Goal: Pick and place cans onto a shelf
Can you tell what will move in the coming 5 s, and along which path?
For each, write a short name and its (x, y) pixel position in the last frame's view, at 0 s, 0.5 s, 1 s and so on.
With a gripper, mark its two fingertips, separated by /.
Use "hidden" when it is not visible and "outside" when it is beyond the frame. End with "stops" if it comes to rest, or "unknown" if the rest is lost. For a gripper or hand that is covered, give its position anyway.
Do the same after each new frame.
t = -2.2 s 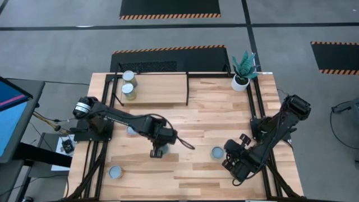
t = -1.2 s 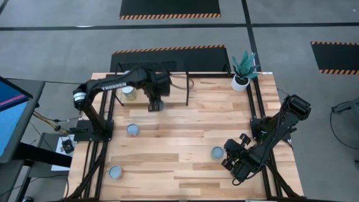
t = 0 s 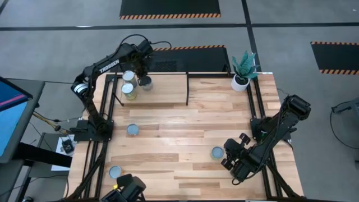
robot's left gripper: (145, 76)/(145, 76) (143, 74)/(143, 74) (142, 72)/(143, 74) (147, 85)/(148, 88) (145, 86)/(145, 89) (144, 84)/(145, 87) (147, 120)/(146, 122) (136, 134)/(136, 137) (131, 130)/(132, 133) (134, 130)/(135, 133) (137, 130)/(138, 133)

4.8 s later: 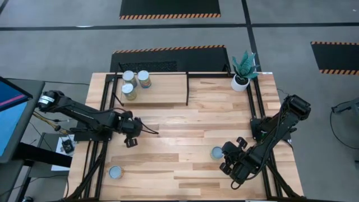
short can with pink label: hidden hidden hidden hidden (161, 102) (168, 97) (174, 90) stops
small can with green label: (217, 153) (217, 153) (217, 153) (217, 153) (217, 153) (217, 153) (217, 153) (217, 153) (217, 153) (216, 153) (210, 150)
robot's left gripper: (137, 130)/(138, 133) (136, 130)/(137, 134) (136, 130)/(138, 134) (141, 130)/(141, 130) (155, 113)/(155, 113) (170, 98)/(170, 98) (174, 92)/(174, 92) (173, 89)/(173, 92) (163, 111)/(163, 114) (153, 131)/(152, 135) (148, 128)/(148, 132)
robot's right gripper: (222, 153)/(223, 152) (222, 154)/(223, 152) (222, 154)/(223, 152) (222, 154)/(223, 152) (222, 154)/(223, 152) (222, 155)/(223, 154) (222, 155)/(223, 154) (222, 156)/(223, 154) (220, 155)/(221, 153) (227, 160)/(227, 159) (213, 156)/(213, 155)

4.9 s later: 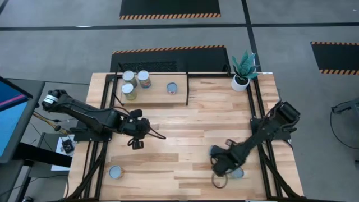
small can with green label: (214, 151) (197, 144) (197, 144) (197, 144) (194, 142) (189, 137) (186, 135) (186, 134) (181, 130) (174, 126) (171, 125)
can with silver lid and pale label: (237, 173) (237, 173) (237, 173) (237, 173) (207, 155) (194, 148) (183, 152) stops
robot's left gripper: (148, 129)/(148, 133) (148, 128)/(148, 132) (148, 128)/(148, 132) (148, 128)/(149, 132) (149, 128)/(149, 132) (150, 128)/(150, 132) (151, 128)/(151, 132) (150, 128)/(150, 132) (150, 128)/(150, 132) (150, 127)/(150, 131) (160, 128)/(160, 132)
robot's right gripper: (221, 159)/(221, 158) (221, 160)/(221, 159) (249, 173)/(250, 172) (251, 181)/(251, 180) (214, 158)/(215, 157) (199, 144)/(200, 143) (188, 146)/(189, 145) (182, 147)/(182, 146) (192, 139)/(193, 138) (175, 125)/(175, 124) (190, 131)/(191, 130)

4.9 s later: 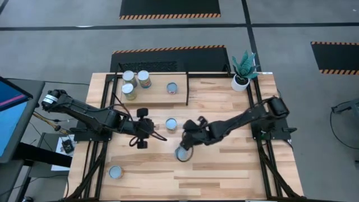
small can with green label: (171, 125) (171, 125) (171, 125) (171, 125) (171, 125) (171, 123) hidden hidden (158, 84) stops
robot's left gripper: (156, 127)/(156, 131) (172, 128)/(172, 132) (173, 123)/(173, 129) (172, 124)/(171, 130) (171, 126)/(170, 132) (170, 126)/(170, 128) (168, 119)/(168, 119) (162, 100)/(162, 100) (159, 86)/(159, 86) (161, 89)/(161, 89) (164, 86)/(164, 86)
robot's right gripper: (184, 131)/(185, 130) (214, 133)/(214, 132) (214, 139)/(215, 139) stops

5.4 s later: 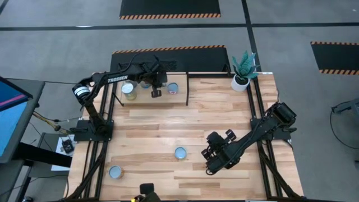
short can with pink label: (173, 89) (173, 89) (173, 89) (173, 89) (174, 89) (175, 89) (175, 88) (174, 88) (174, 85) (175, 83) (175, 82)
robot's left gripper: (161, 84)/(161, 85) (160, 82)/(160, 84) (163, 80)/(163, 83) (169, 94)/(169, 98) (173, 95)/(173, 99) (173, 95)/(173, 99) (174, 94)/(173, 97) (173, 95)/(173, 98) (173, 89)/(173, 92) stops

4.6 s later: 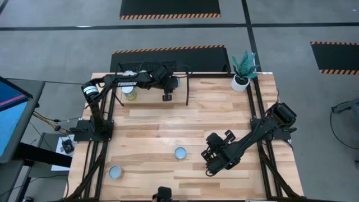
can with yellow-orange label: (116, 172) (116, 172) (116, 172) (116, 172) (116, 172) (116, 172) (116, 172) (123, 168) (149, 142) (165, 107) (164, 93)
robot's left gripper: (175, 85)/(175, 88) (174, 92)/(174, 96) (145, 119)/(145, 123) (123, 145)/(123, 149) (119, 159)/(119, 163) (116, 164)/(116, 168) (117, 165)/(118, 168) (123, 165)/(123, 166) (150, 137)/(150, 137) (165, 99)/(165, 99) (163, 87)/(163, 87)

